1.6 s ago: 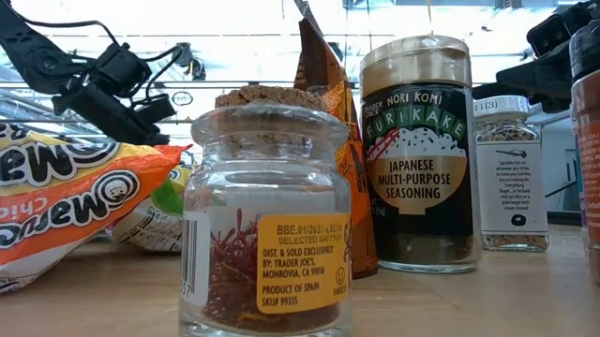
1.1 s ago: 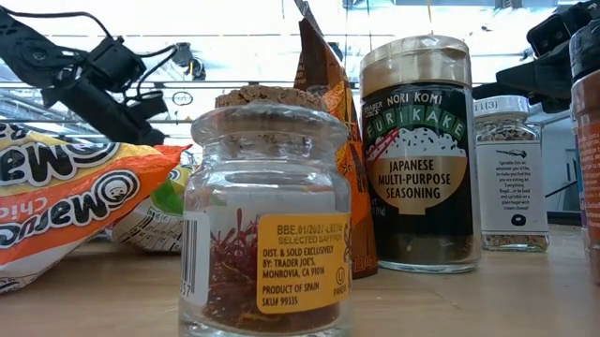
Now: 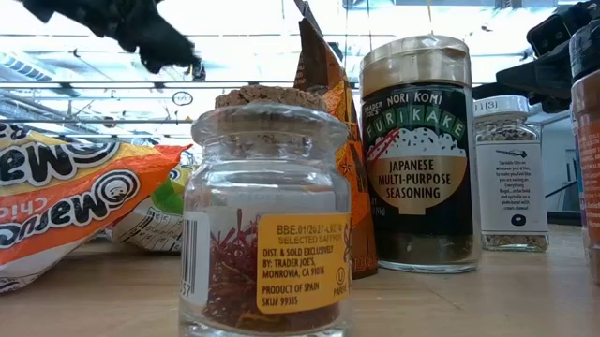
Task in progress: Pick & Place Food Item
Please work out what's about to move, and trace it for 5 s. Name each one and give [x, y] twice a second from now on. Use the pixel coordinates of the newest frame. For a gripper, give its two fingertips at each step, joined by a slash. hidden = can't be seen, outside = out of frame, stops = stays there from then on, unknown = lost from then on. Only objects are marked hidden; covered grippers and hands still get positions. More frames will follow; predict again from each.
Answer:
green and blue candy wrapper: hidden hidden hidden hidden hidden hidden hidden hidden hidden [184, 96] [165, 108]
robot's left gripper: [201, 64]/[195, 50] [182, 149]/[179, 144] [190, 211]/[187, 213] [180, 232]/[183, 235] [156, 241]/[156, 241] [152, 238]/[154, 240] [152, 238]/[152, 239] [172, 179]/[172, 179] [182, 141]/[182, 141] [187, 88]/[187, 88] [163, 109]/[163, 109]

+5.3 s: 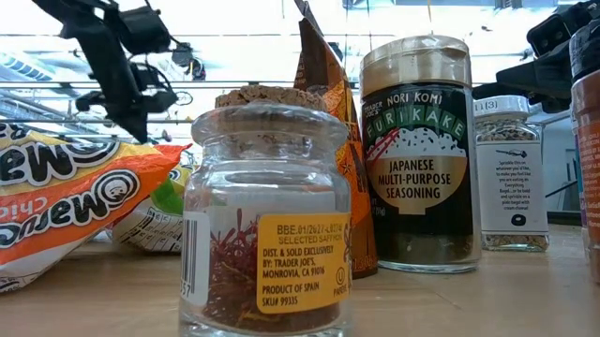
robot's left gripper: [146, 141]/[146, 141] [147, 174]/[147, 174] [136, 192]/[137, 192] [135, 191]/[137, 192] [166, 150]/[179, 148] [210, 93]/[212, 76] [186, 167]/[198, 156] [164, 223]/[183, 223] [154, 232]/[172, 232] [163, 232]/[165, 232] [182, 192]/[182, 192]

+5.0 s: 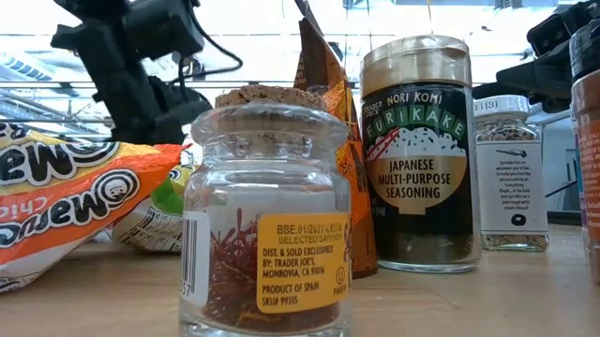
thin tan snack packet: hidden hidden [186, 98] [178, 118] [172, 134] hidden hidden hidden hidden hidden hidden
robot's left gripper: [182, 192]/[182, 192] [202, 136]/[202, 136] [199, 85]/[199, 85] [185, 87]/[185, 87] [183, 139]/[183, 139] [189, 181]/[190, 180] [190, 193]/[191, 193] [186, 197]/[188, 196] [183, 197]/[191, 196] [204, 142]/[211, 138] [231, 28]/[230, 17]

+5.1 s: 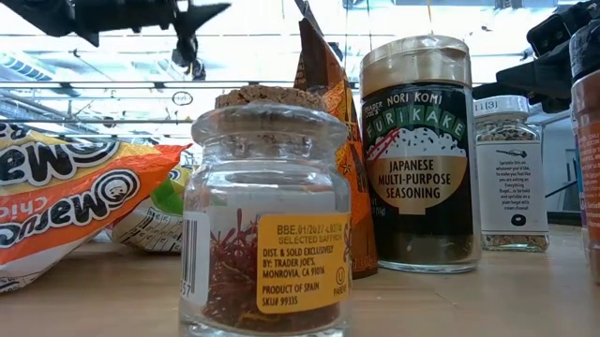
thin teal snack packet: hidden hidden hidden hidden hidden hidden hidden hidden [197, 114] [185, 82] [165, 144]
robot's left gripper: [230, 4]/outside [245, 45]/[241, 29] [218, 129]/[223, 120] [195, 195]/[202, 196] [208, 204]/[211, 207] [188, 222]/[191, 226] [192, 225]/[192, 225] [212, 192]/[213, 192] [221, 114]/[222, 113] [190, 82]/[191, 81] [171, 145]/[173, 144]

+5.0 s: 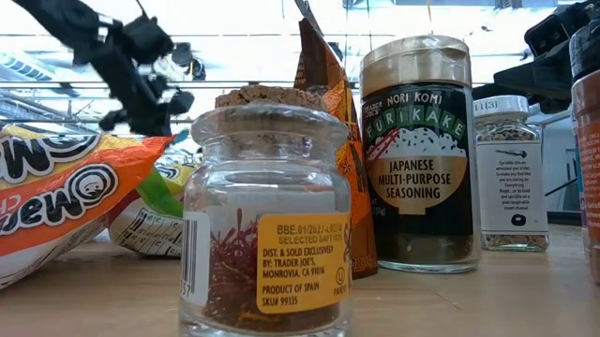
robot's left gripper: [171, 145]/[173, 144] [164, 187]/[166, 187] [162, 194]/[164, 194] [158, 193]/[174, 193] [184, 138]/[199, 130] [176, 66]/[181, 50] [174, 57]/[169, 40] [171, 77]/[155, 46] [103, 125]/[63, 104] [65, 197]/[15, 190] [50, 200]/[32, 198]

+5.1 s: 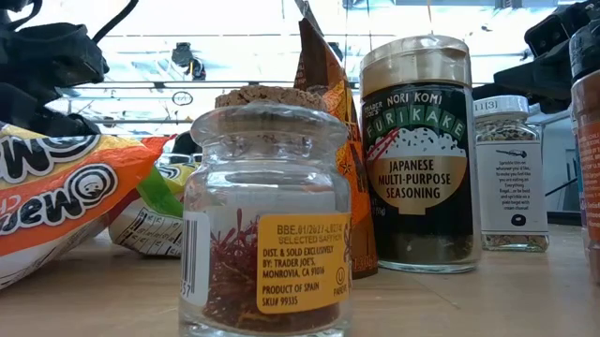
red and yellow snack packet: hidden [94, 139] [208, 42] hidden hidden hidden hidden hidden hidden hidden hidden
robot's left gripper: [50, 192]/[41, 191] [113, 126]/[110, 124] [212, 25]/[212, 24] [252, 95]/[252, 97] [255, 147]/[256, 148] [250, 167]/[250, 174] [248, 154]/[249, 170] [249, 151]/[251, 171] [250, 143]/[252, 164] [244, 64]/[255, 87] [279, 24]/outside

